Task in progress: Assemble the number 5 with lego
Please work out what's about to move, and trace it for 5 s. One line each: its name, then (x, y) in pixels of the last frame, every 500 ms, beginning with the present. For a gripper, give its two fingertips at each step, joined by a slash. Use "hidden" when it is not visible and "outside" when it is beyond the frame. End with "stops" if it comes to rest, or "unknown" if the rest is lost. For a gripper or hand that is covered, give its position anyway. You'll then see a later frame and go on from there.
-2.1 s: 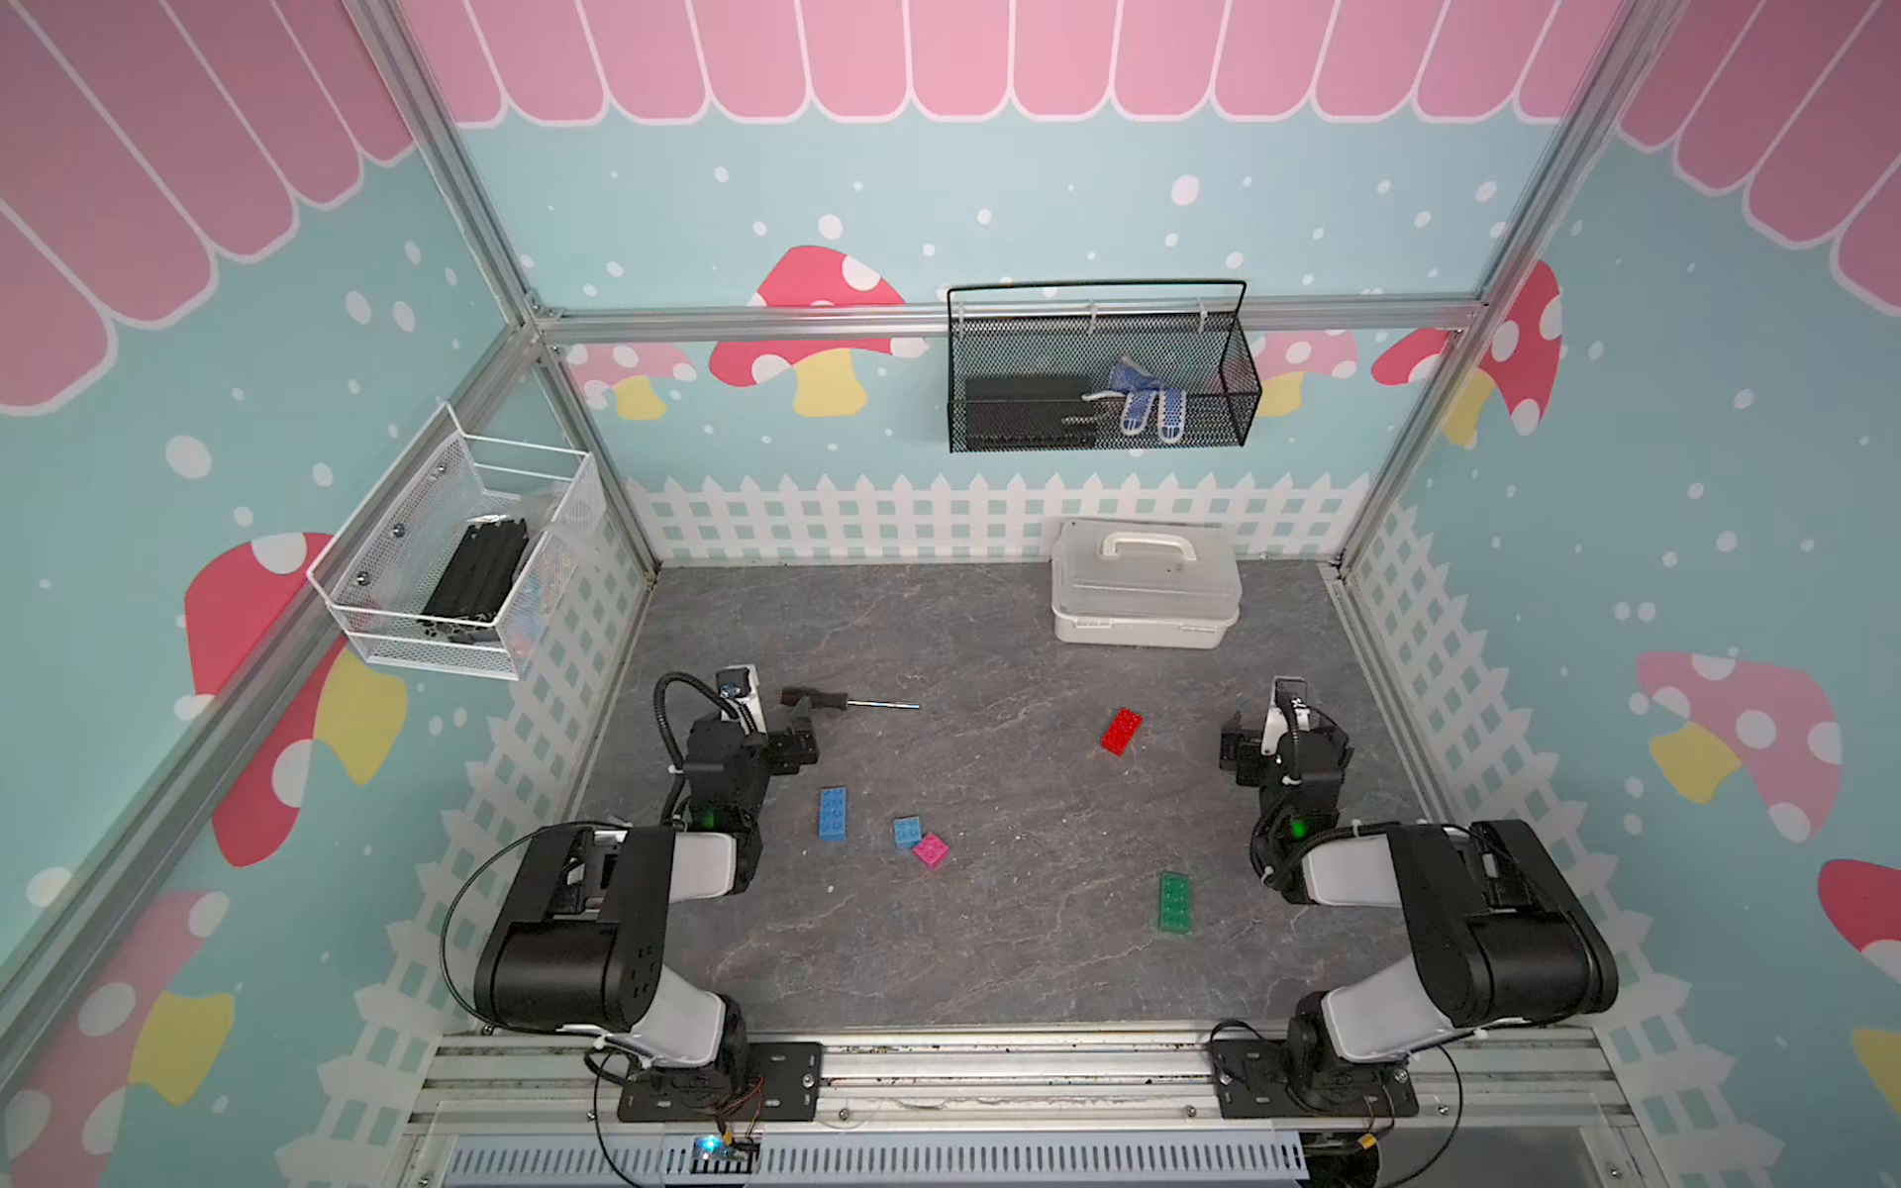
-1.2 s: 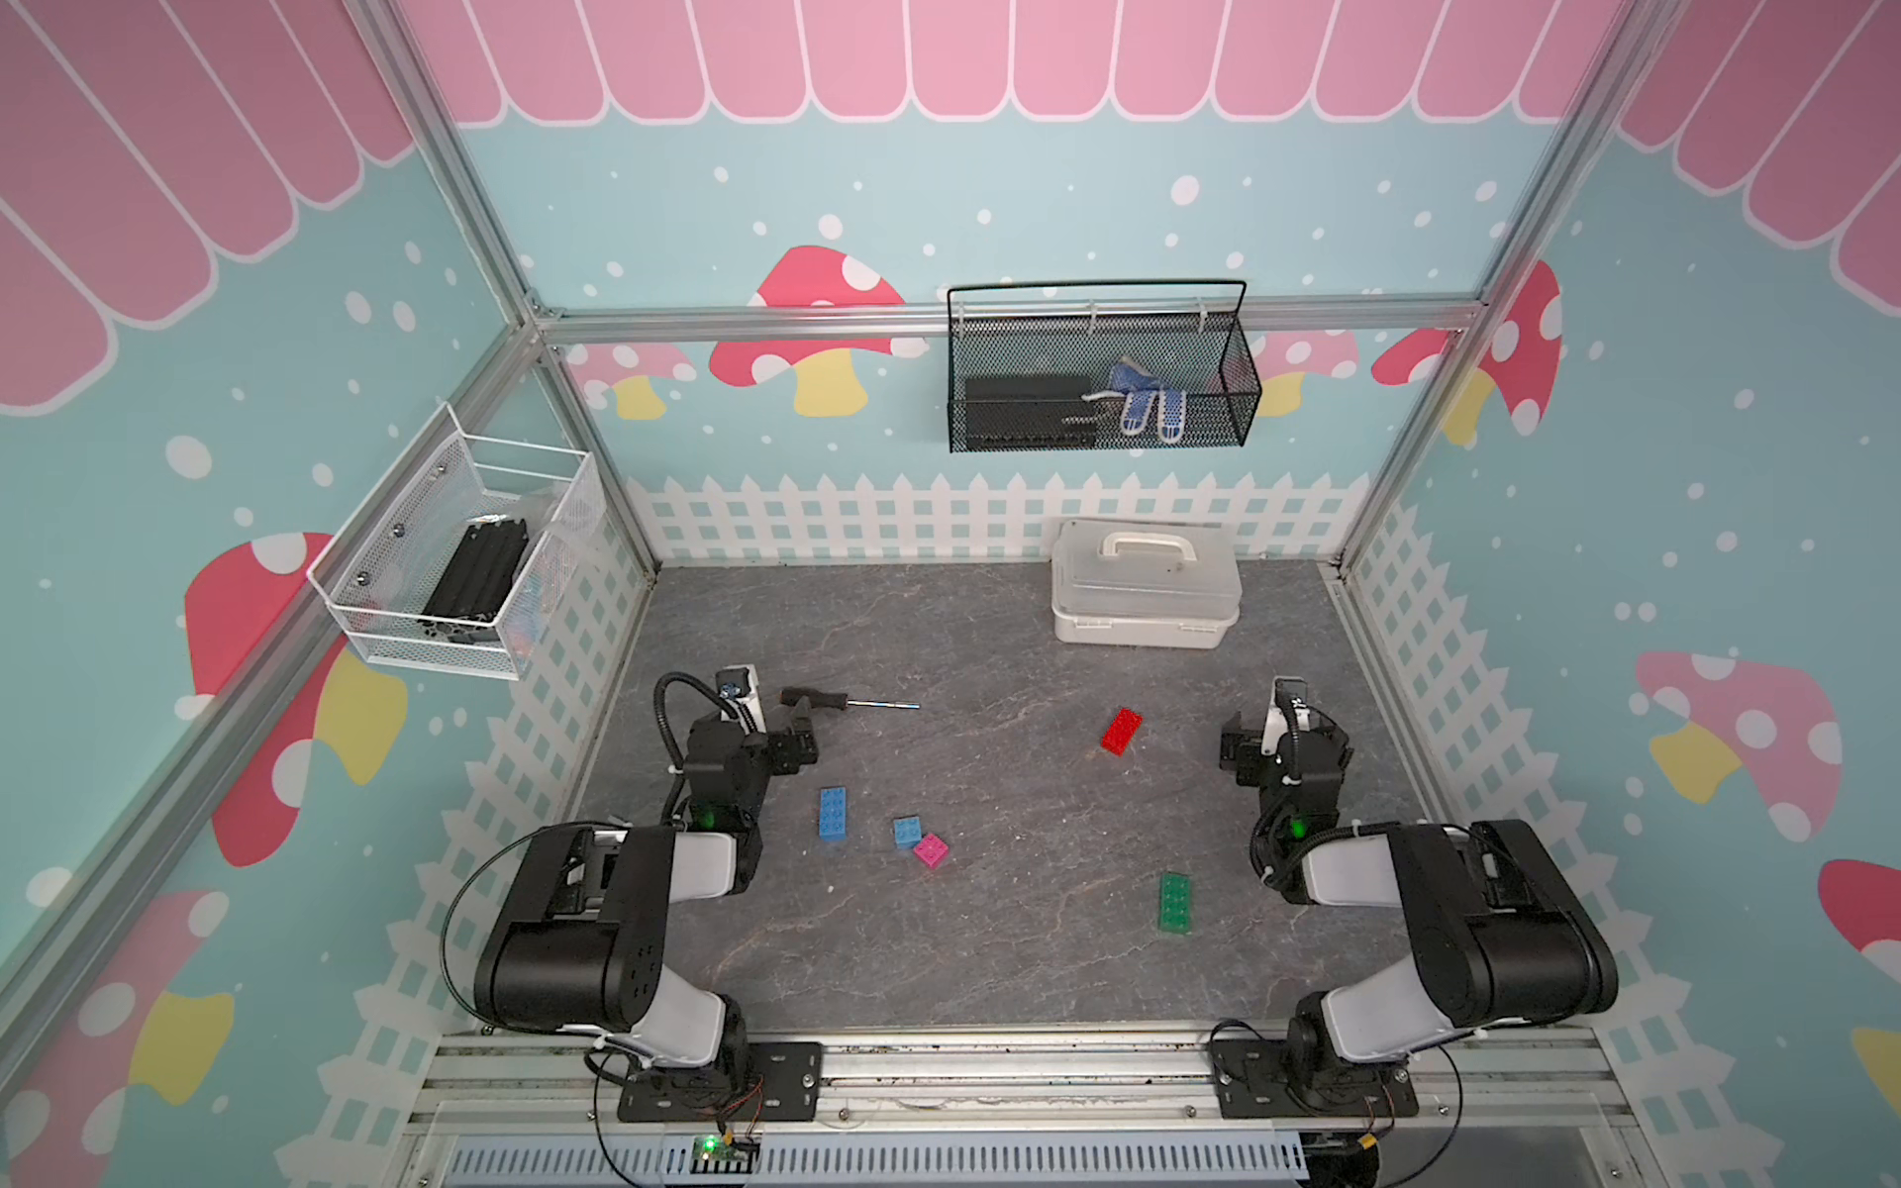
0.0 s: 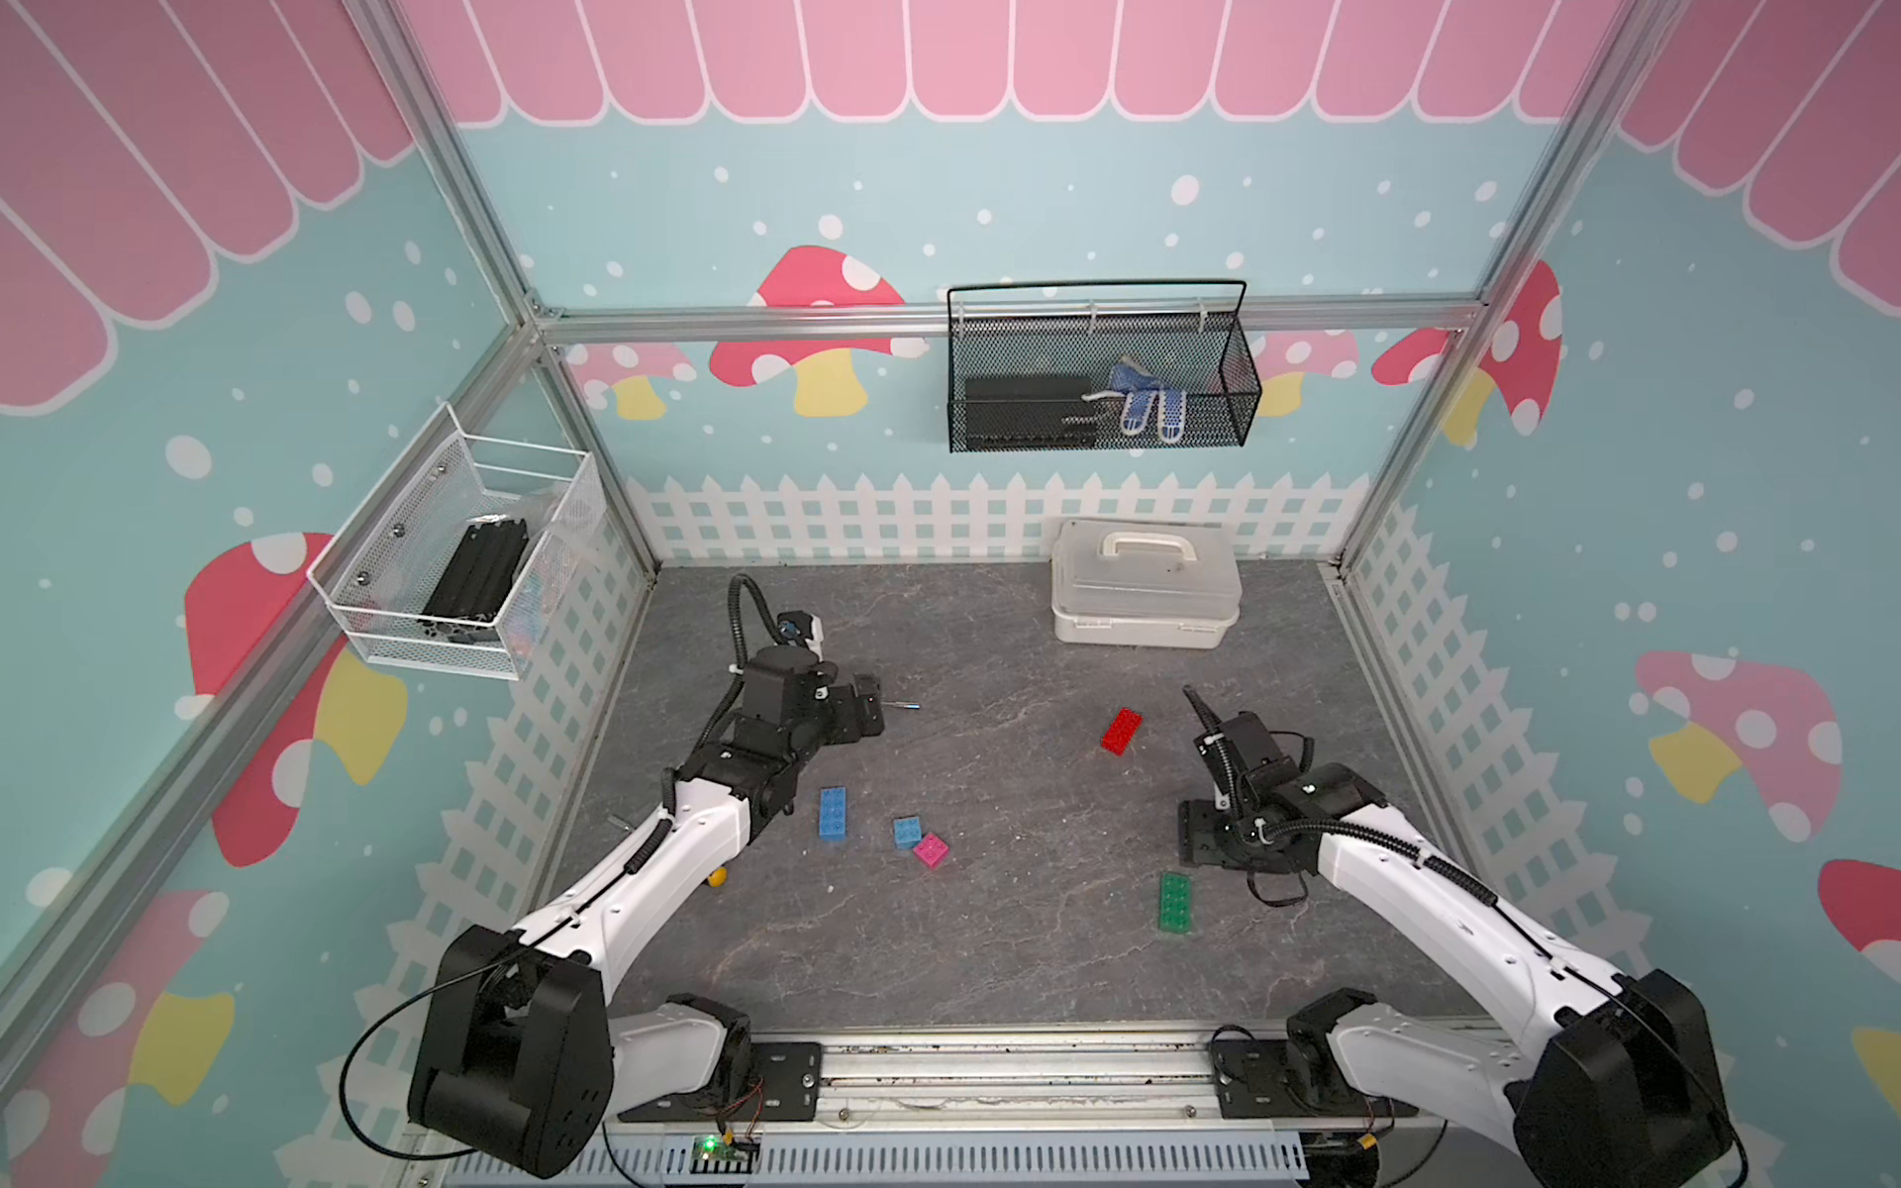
green lego brick: (1173, 903) (1173, 903) (1169, 899) (1102, 841) hidden hidden (1031, 784) hidden hidden hidden hidden
robot's left gripper: (806, 690)/(877, 684) (820, 712)/(890, 706) (821, 725)/(890, 717) (818, 743)/(886, 732) (796, 770)/(865, 755) (798, 771)/(866, 755) (799, 772)/(867, 755) (793, 780)/(861, 761) (776, 792)/(843, 767) stops
robot's right gripper: (1182, 842)/(1240, 847) (1151, 889)/(1198, 891) (1157, 902)/(1179, 901) (1070, 835)/(1086, 822) (1010, 803)/(1027, 777) (1029, 811)/(1049, 778) (1051, 796)/(1073, 762) (992, 827)/(1020, 791) (922, 858)/(953, 827) (917, 860)/(945, 835) (926, 857)/(943, 842)

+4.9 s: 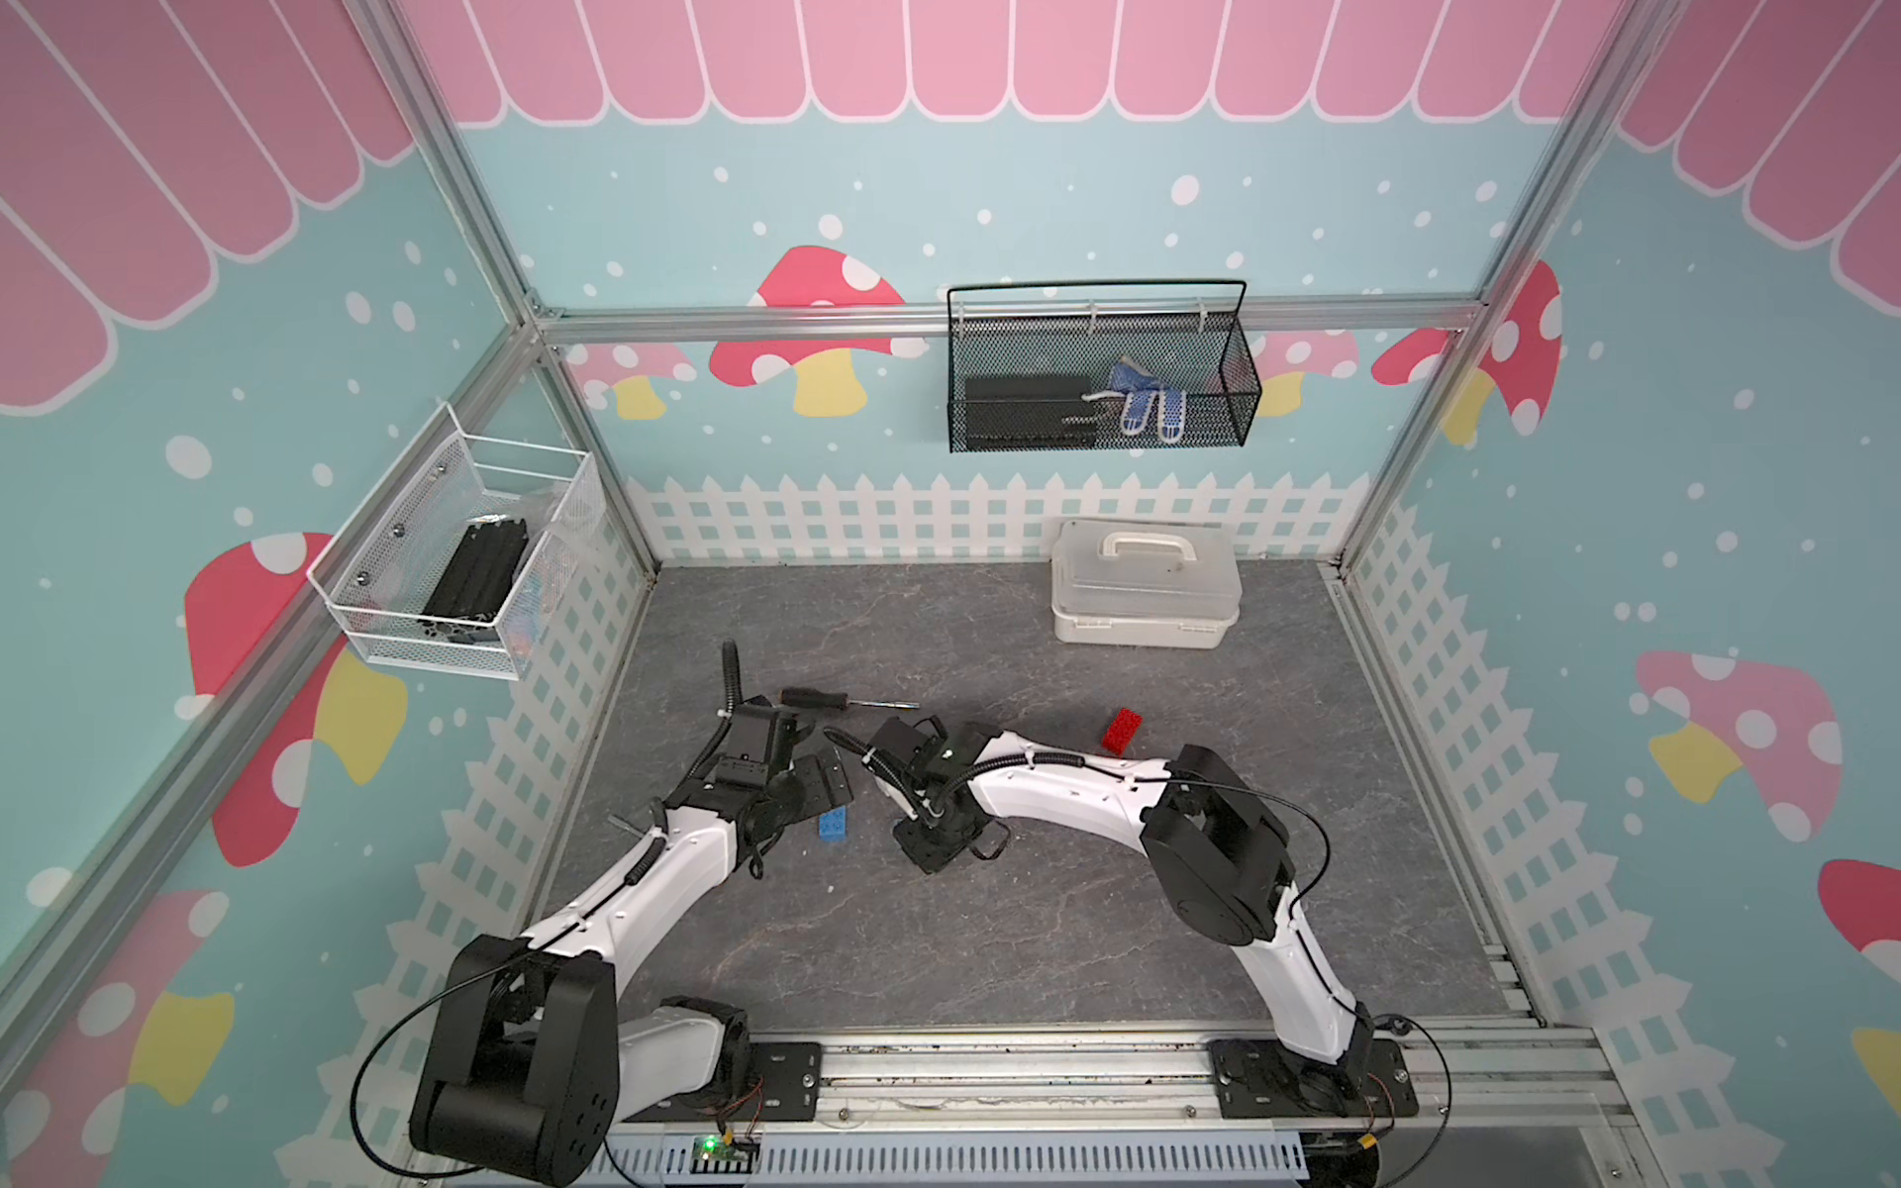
robot's left gripper: (774, 800)/(841, 775) (778, 800)/(844, 775) (853, 784)/(915, 772) (904, 785)/(963, 778) stops
robot's right gripper: (926, 857)/(943, 842) (943, 848)/(961, 835) (1033, 773)/(1053, 768) stops

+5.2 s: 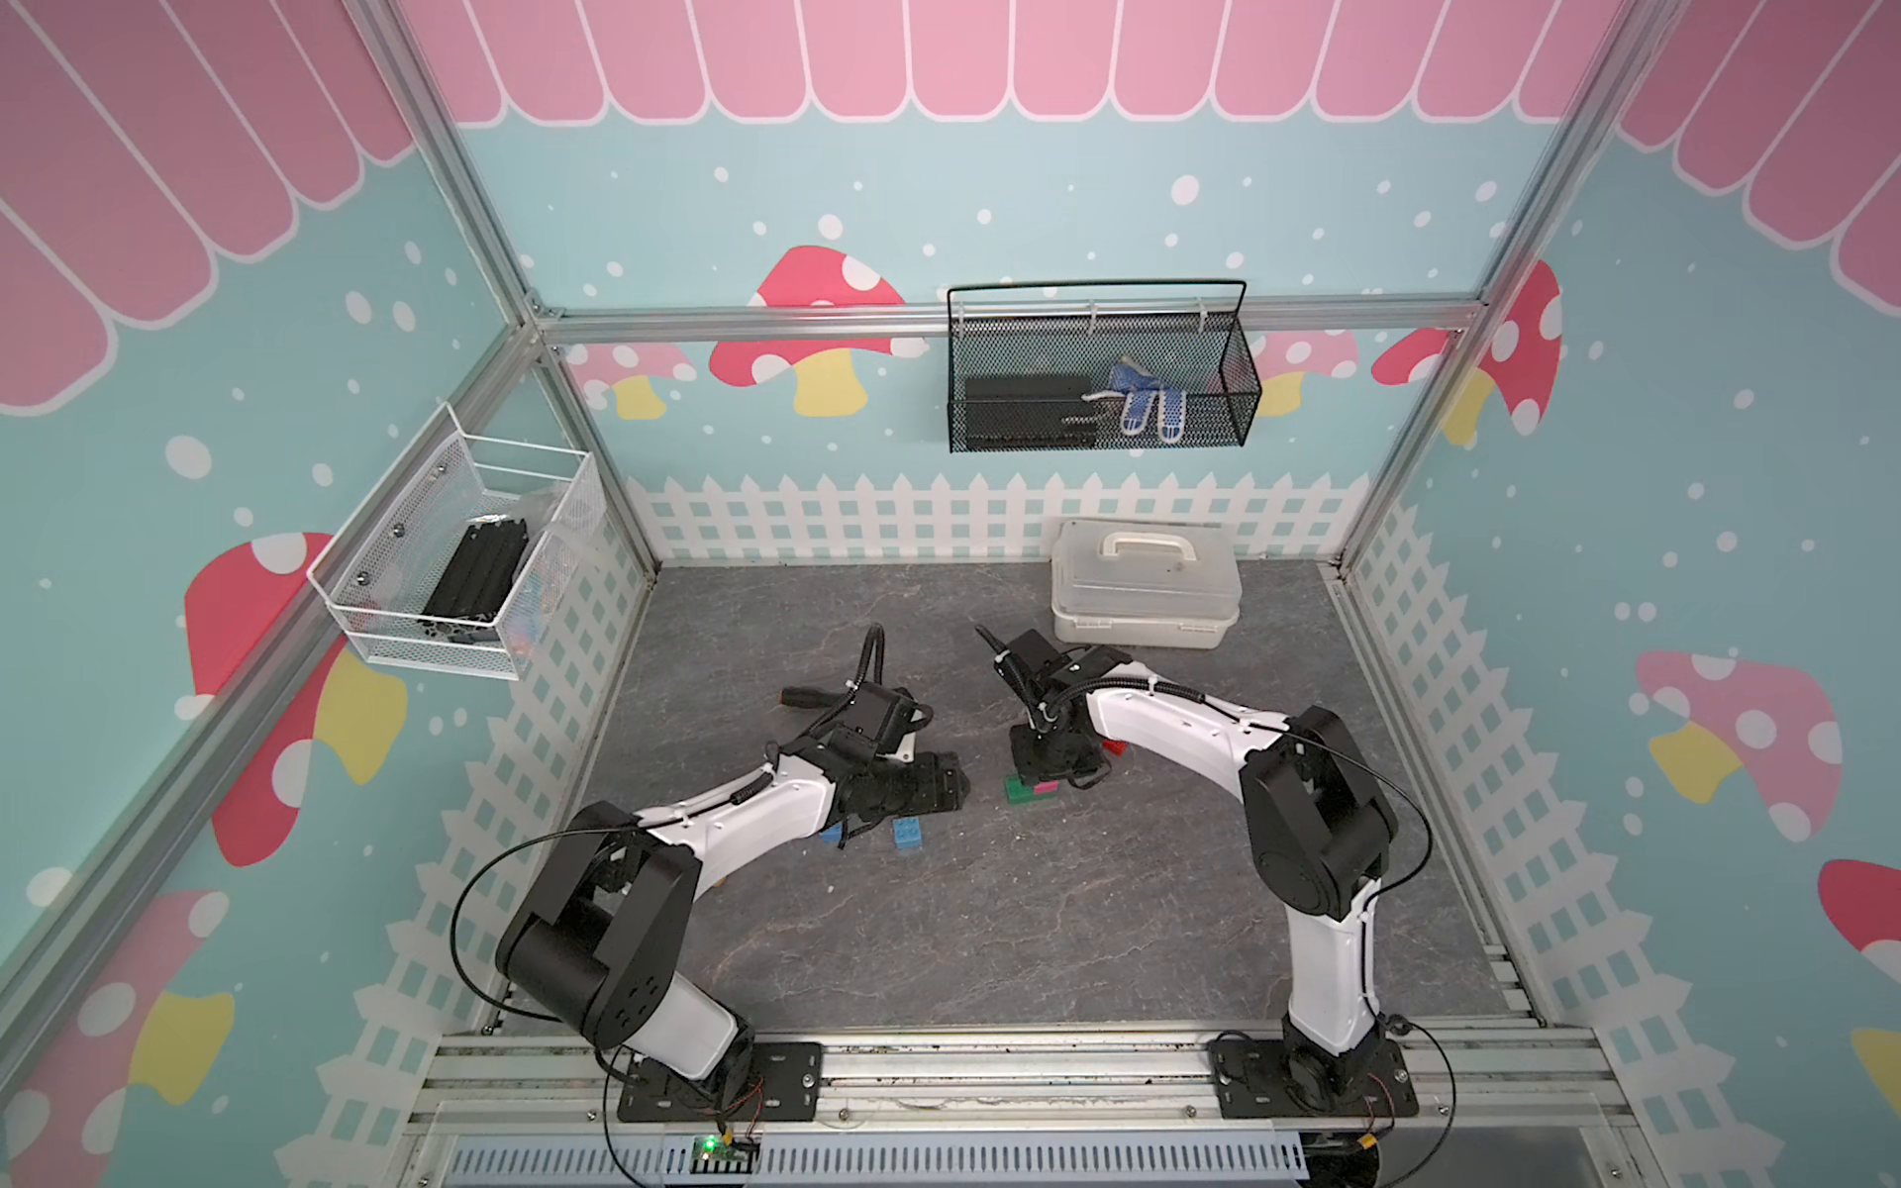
robot's left gripper: (910, 797)/(967, 789) (908, 797)/(966, 789) (908, 796)/(966, 788) (909, 792)/(966, 784) (907, 793)/(965, 784) (921, 799)/(977, 792) (999, 807)/(1028, 798) (1031, 808)/(1037, 804) (1028, 814)/(1032, 812) (1016, 784)/(1019, 783) (981, 784)/(985, 783)
robot's right gripper: (1028, 775)/(1062, 769) (1090, 736)/(1127, 733) (1091, 714)/(1135, 707) (1139, 752)/(1184, 742) (1132, 744)/(1170, 731) (1138, 760)/(1164, 748) (1137, 752)/(1156, 743) (1137, 748)/(1154, 739) (1137, 747)/(1153, 738) (1130, 745)/(1147, 737) (1101, 734)/(1118, 725)

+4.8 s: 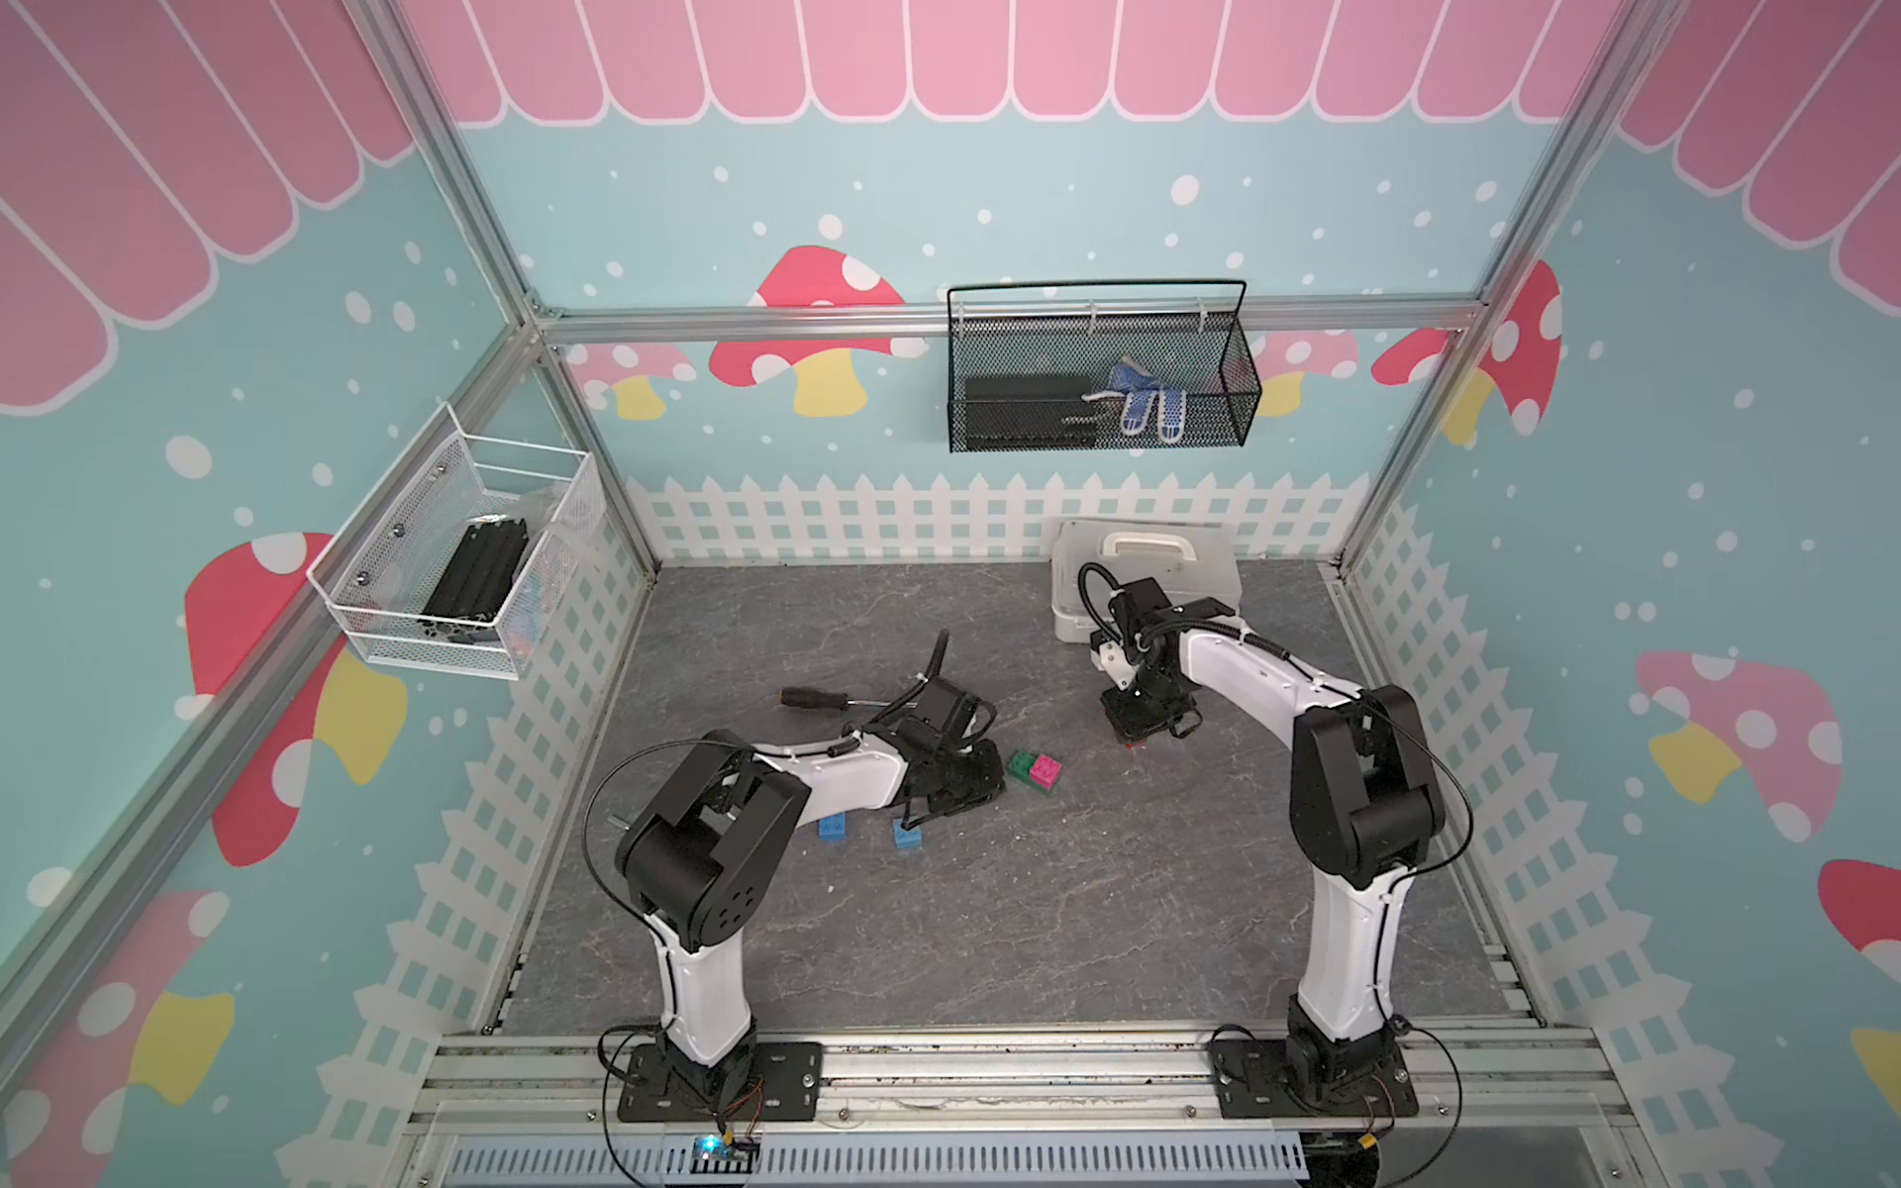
robot's left gripper: (1001, 789)/(1004, 788) (967, 792)/(971, 790) (895, 782)/(900, 779) (877, 785)/(881, 782) stops
robot's right gripper: (1122, 736)/(1139, 729) (1065, 749)/(1081, 736) (1048, 751)/(1062, 736) (1045, 769)/(1056, 754) stops

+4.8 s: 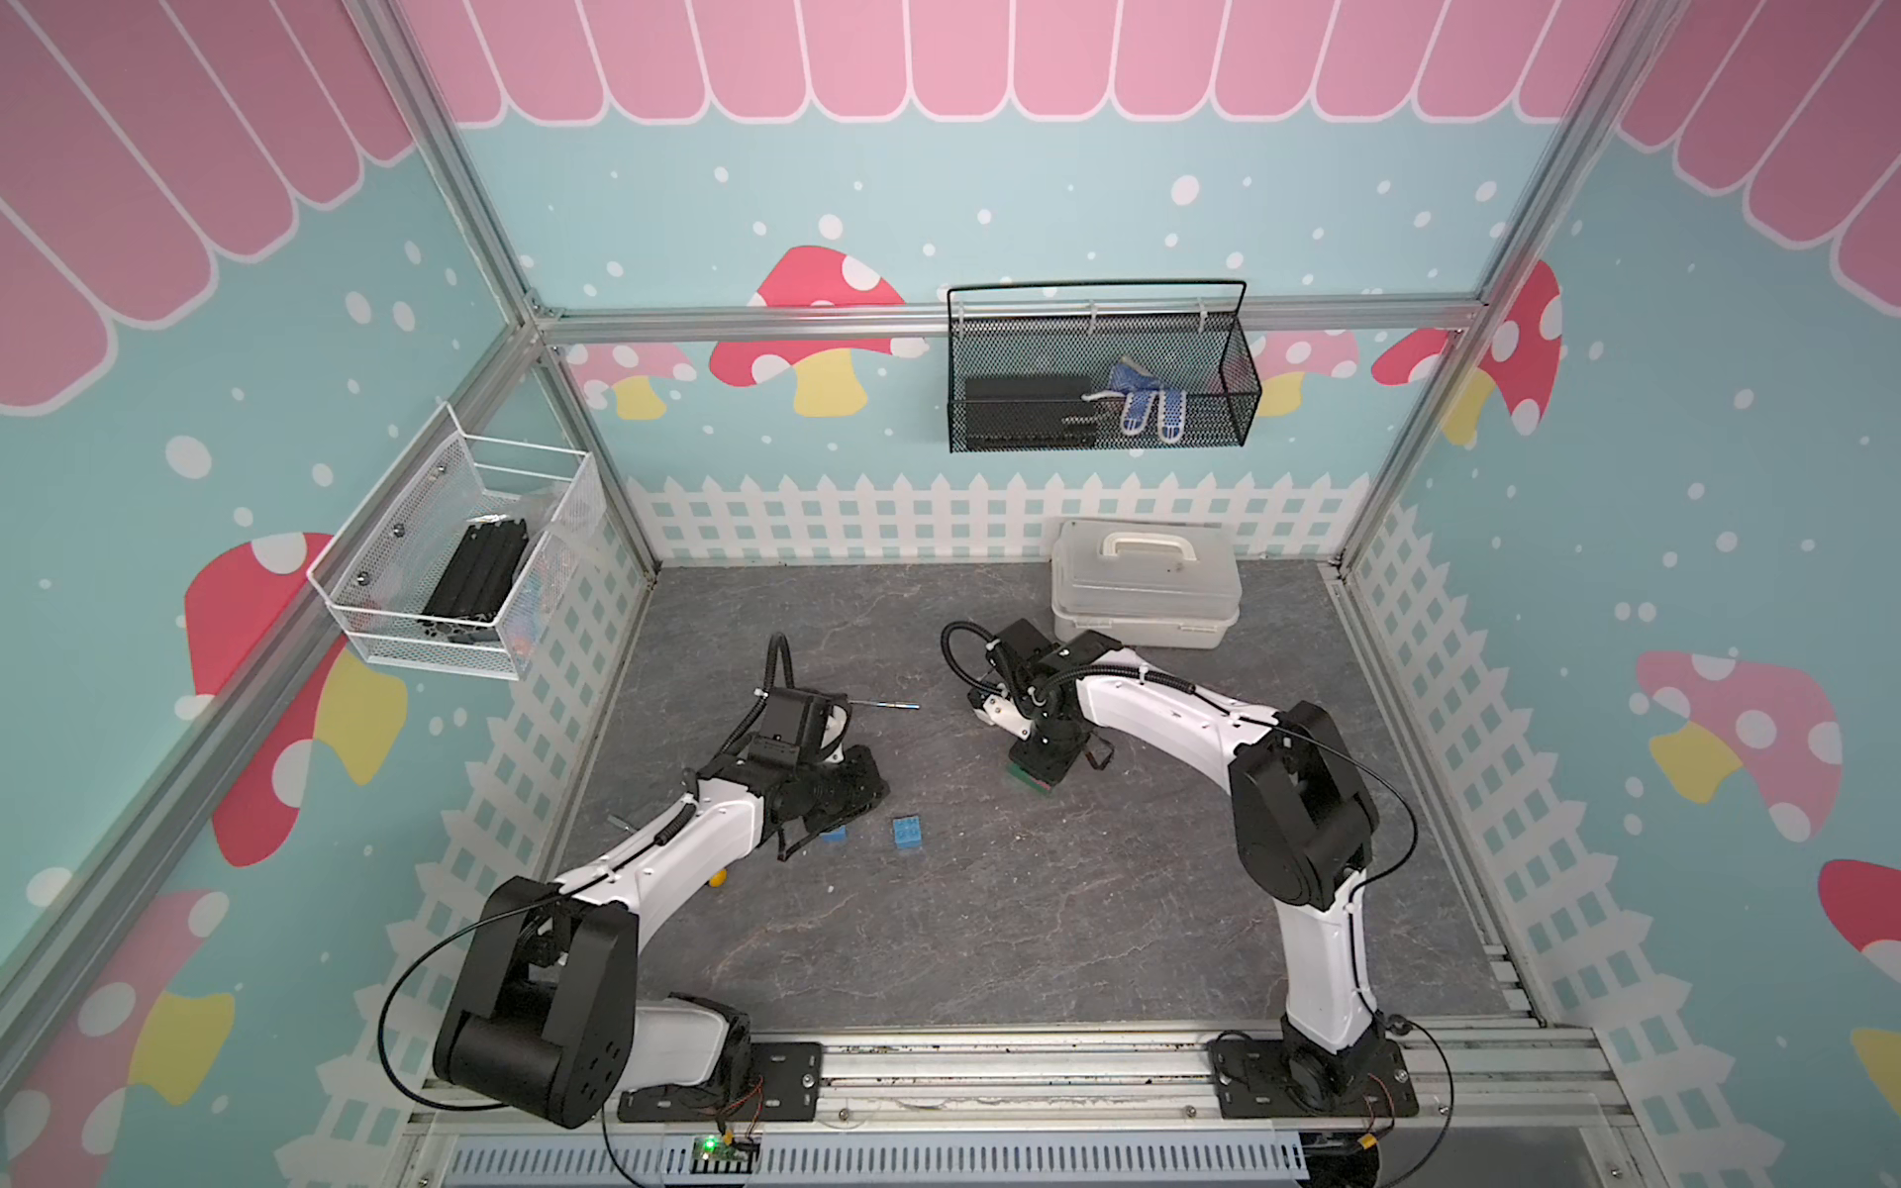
robot's left gripper: (884, 792)/(887, 790) (884, 792)/(887, 790) (884, 792)/(887, 790) (884, 792)/(887, 790) (884, 791)/(887, 789) (883, 789)/(886, 788) (882, 788)/(885, 786) (880, 788)/(884, 786) (865, 802)/(891, 788) (890, 813)/(926, 804) (892, 825)/(927, 822)
robot's right gripper: (1041, 774)/(1052, 757) (1041, 774)/(1052, 757) (1041, 774)/(1053, 758) (1039, 773)/(1052, 758) (1038, 773)/(1051, 758) (1038, 772)/(1051, 758) (1045, 792)/(1071, 762) (1059, 782)/(1087, 751) (1085, 773)/(1116, 745) (1108, 769)/(1143, 756) (1107, 744)/(1137, 739)

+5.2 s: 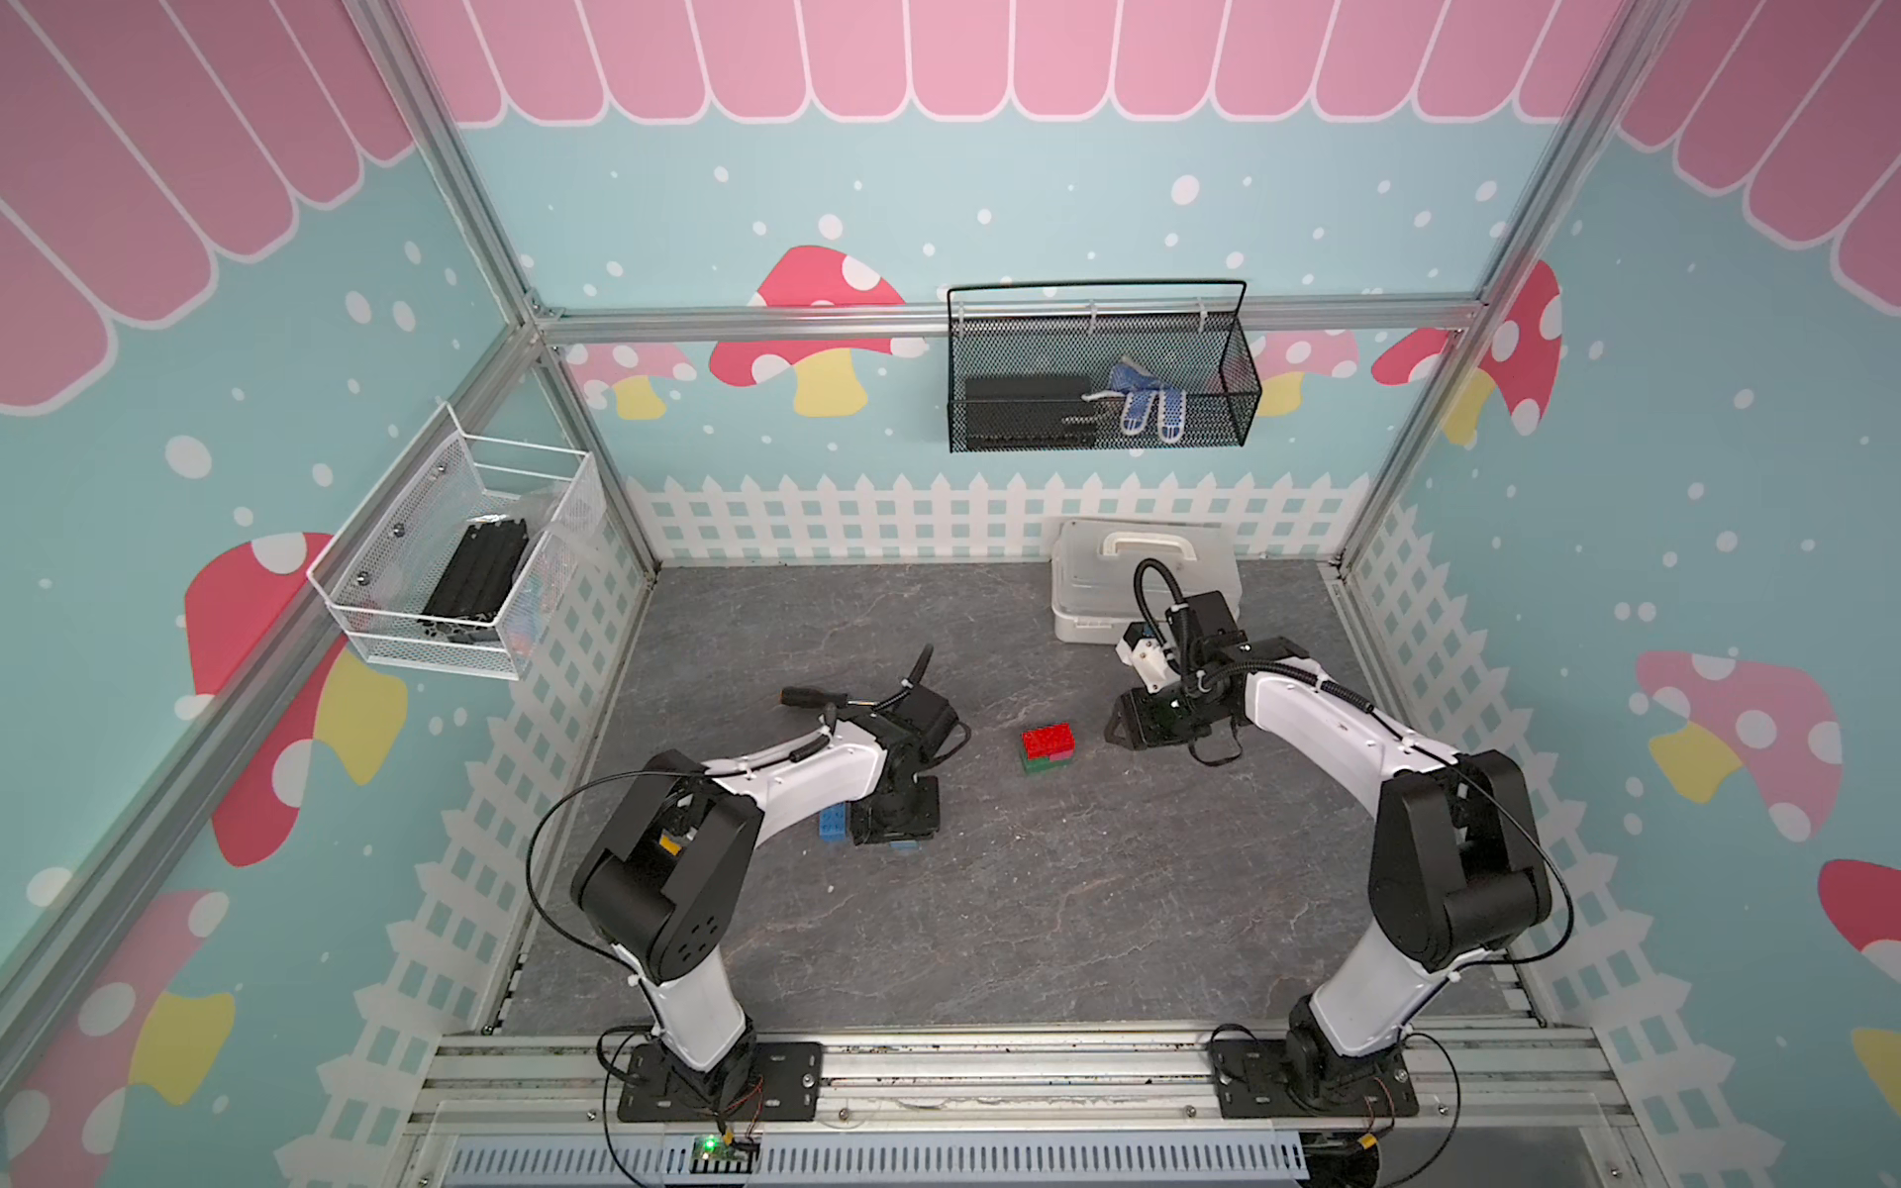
small blue lego brick: (906, 832) hidden hidden (1023, 709) (1026, 715) (1028, 719) (1031, 722) stops
robot's left gripper: (892, 835)/(919, 832) (914, 792)/(935, 790) (992, 701)/(1013, 699) (1017, 711)/(1037, 711) (1017, 715)/(1037, 714) (1019, 717)/(1040, 715) (1023, 720)/(1044, 718) (1026, 725)/(1046, 724) stops
robot's right gripper: (1108, 735)/(1135, 732) (1090, 707)/(1100, 708) (1074, 712)/(1075, 713) (1077, 718)/(1077, 719) (1071, 721)/(1071, 721) stops

